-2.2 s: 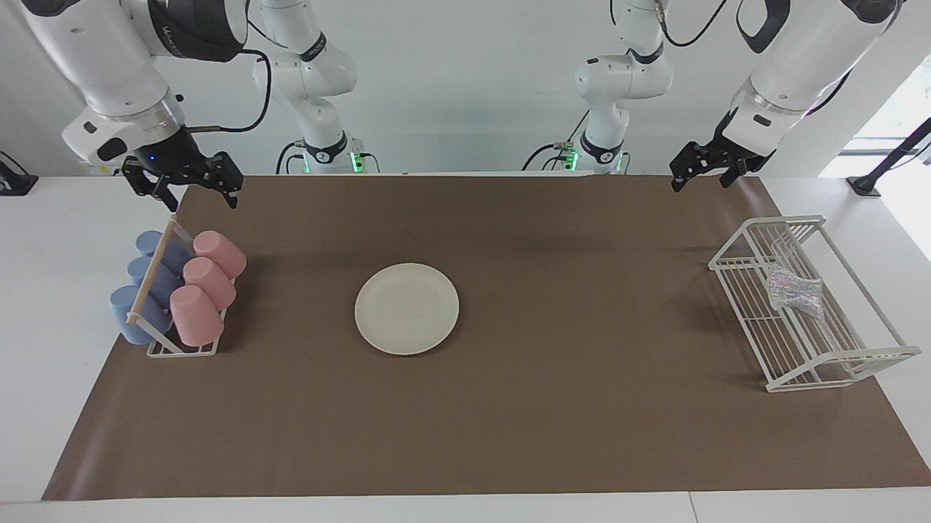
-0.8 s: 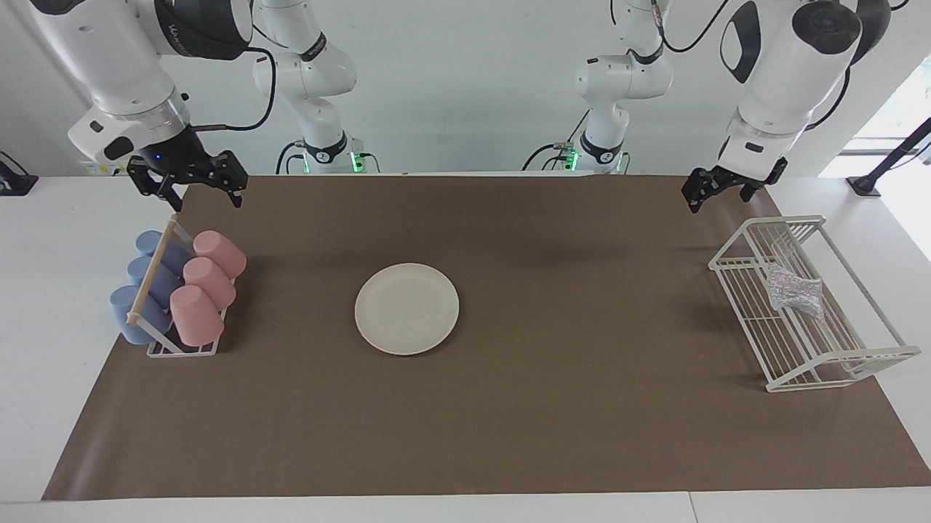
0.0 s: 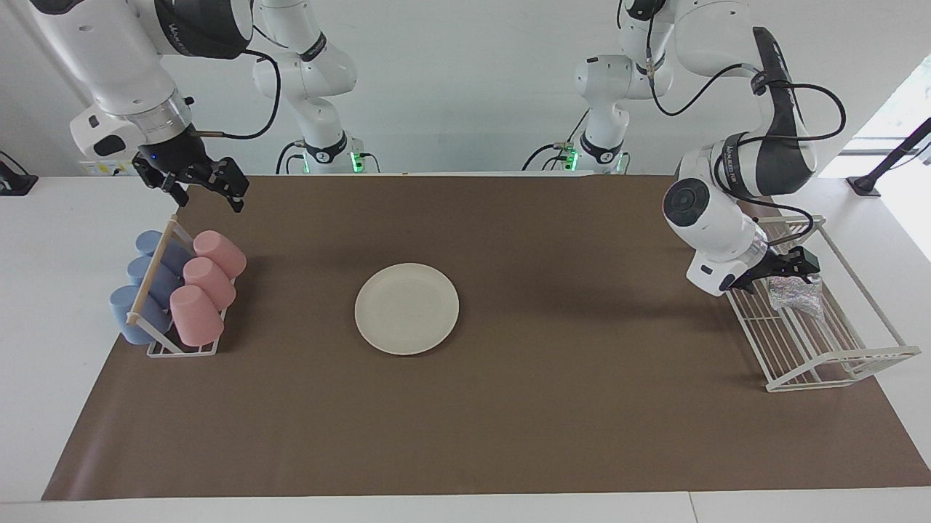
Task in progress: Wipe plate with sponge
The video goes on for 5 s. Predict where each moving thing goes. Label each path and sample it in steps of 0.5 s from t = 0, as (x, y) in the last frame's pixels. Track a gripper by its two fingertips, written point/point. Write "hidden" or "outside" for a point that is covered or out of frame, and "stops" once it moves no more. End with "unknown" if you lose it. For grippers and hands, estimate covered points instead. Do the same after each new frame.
silver mesh sponge: (796, 292) (797, 297) (802, 295) (783, 279) (708, 247) (633, 218) (565, 201) (533, 194) (513, 188) (512, 182) (513, 176)
robot's left gripper: (756, 289)/(808, 278) (770, 297)/(807, 290) (789, 295)/(791, 294) (781, 267)/(784, 266) (708, 234)/(711, 233) (642, 219)/(643, 219) (583, 199)/(583, 199) (537, 189)/(538, 189) (531, 186)/(531, 187) (528, 178)/(528, 179) (527, 171)/(527, 172)
robot's right gripper: (187, 202)/(238, 209) (229, 192)/(267, 214) (294, 177)/(312, 211) (325, 173)/(327, 210) (327, 171)/(329, 209) (345, 167)/(343, 205) (365, 161)/(366, 199) (440, 155)/(437, 189) (488, 149)/(489, 179) (501, 160)/(502, 188) (505, 172)/(505, 188)

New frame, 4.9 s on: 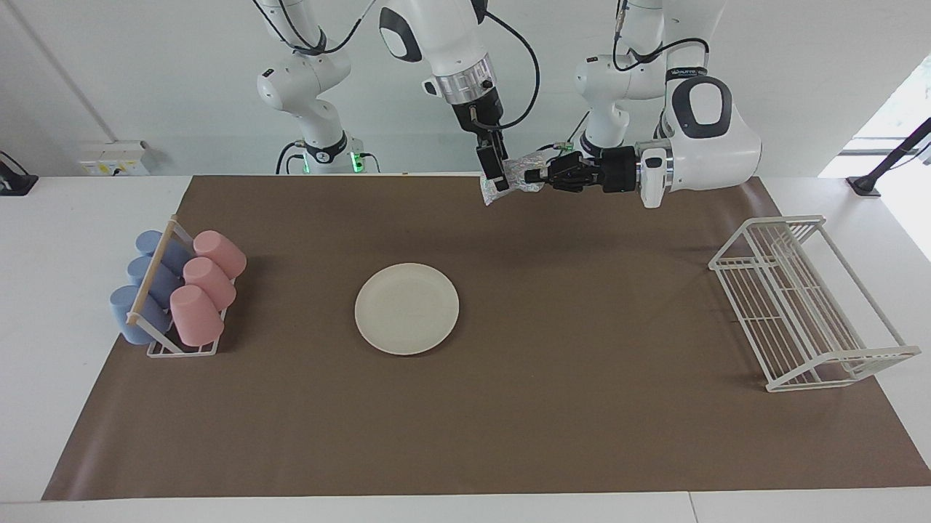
silver mesh sponge: (514, 177) (511, 174) (505, 178) (474, 211) (420, 285) (415, 297) (401, 305) (411, 302) (424, 298) stops
robot's left gripper: (528, 173)/(528, 174) (527, 170)/(527, 171) (528, 166)/(531, 174) (550, 182)/(572, 196) (601, 215)/(634, 221) (619, 221)/(655, 225) stops
robot's right gripper: (504, 169)/(505, 189) (506, 179)/(506, 182) (505, 180)/(505, 183) (459, 223)/(460, 226) (408, 293)/(409, 296) (411, 303)/(412, 306) (390, 311)/(392, 314) (401, 307)/(403, 310) (424, 298)/(425, 301) (388, 313)/(390, 315) (412, 304)/(413, 307)

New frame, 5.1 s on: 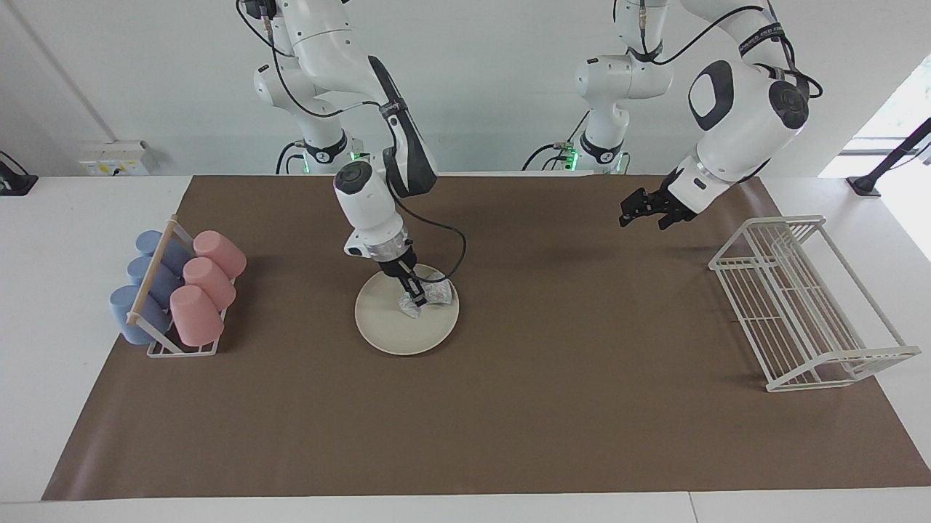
silver mesh sponge: (426, 296) (430, 294) (428, 245) (441, 194) (470, 183) (474, 186) (474, 187) (474, 187) (473, 187) (476, 189) (495, 199)
robot's left gripper: (624, 223)/(660, 226) (624, 223)/(660, 226) (621, 223)/(656, 225) (594, 212)/(615, 218) (564, 193)/(574, 202) (535, 188)/(545, 200) (505, 180)/(517, 196) (492, 177)/(502, 191) (485, 179)/(486, 181) (487, 179)/(488, 180) (503, 190)/(504, 191)
robot's right gripper: (418, 301)/(420, 303) (425, 296)/(427, 299) (429, 240)/(430, 243) (434, 193)/(435, 196) (470, 188)/(471, 191) (467, 192)/(468, 195) (467, 192)/(468, 195) (466, 192)/(467, 196) (466, 192)/(467, 196) (454, 181)/(462, 200) (423, 181)/(447, 206)

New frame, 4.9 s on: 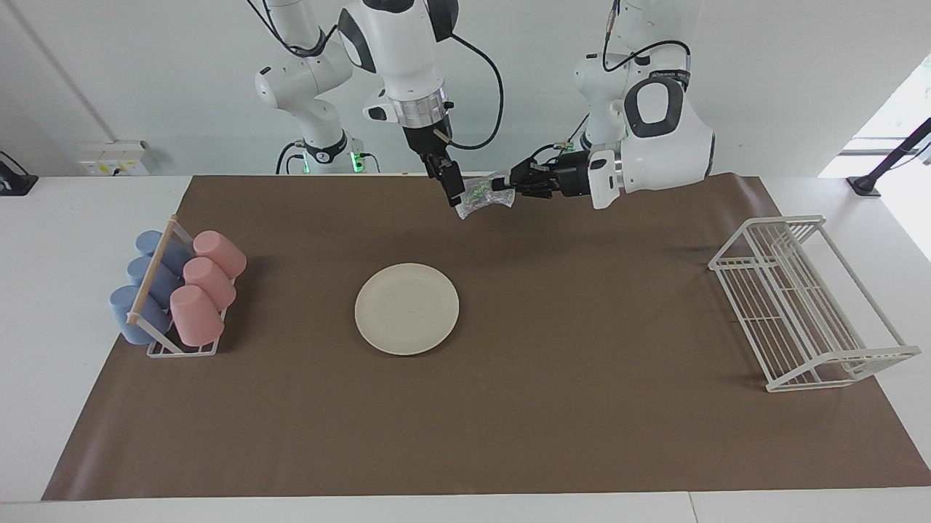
silver mesh sponge: (484, 195) (531, 217) (588, 225) (652, 233) (769, 245) (820, 268) (807, 289) (811, 292) (805, 292) stops
robot's left gripper: (495, 185)/(496, 186) (539, 208)/(541, 209) (610, 218)/(612, 218) (683, 222)/(686, 221) (767, 225)/(771, 224) (808, 253)/(811, 251) (795, 280)/(797, 278) (796, 283)/(799, 282) (780, 294)/(807, 273) (758, 297)/(797, 268) (728, 276)/(771, 247)
robot's right gripper: (434, 178)/(455, 204) (373, 194)/(407, 212) (305, 215)/(350, 222) (238, 221)/(287, 221) (211, 228)/(264, 226) (185, 211)/(238, 212) stops

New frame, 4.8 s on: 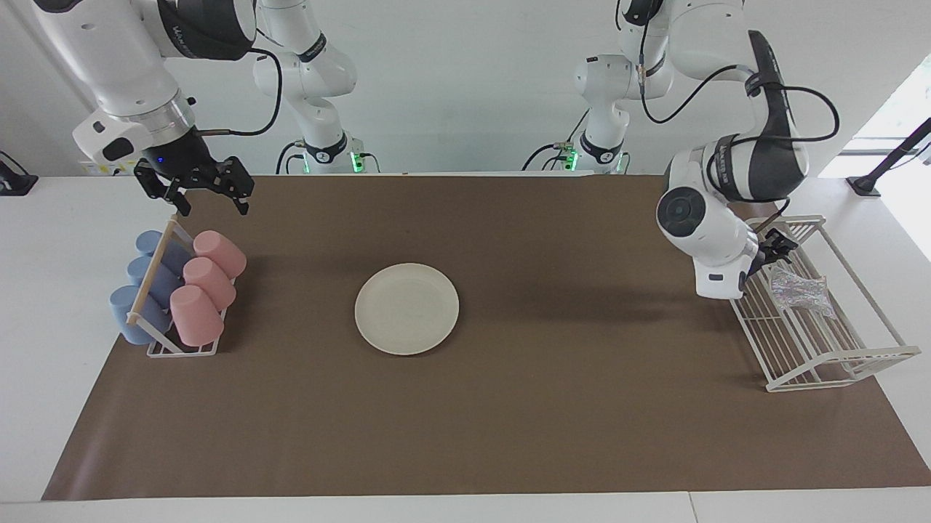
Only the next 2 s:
robot's left gripper: (744, 288)/(785, 258) (709, 261)/(751, 237) (692, 189)/(739, 182) (679, 177)/(726, 176) (679, 181)/(727, 180)

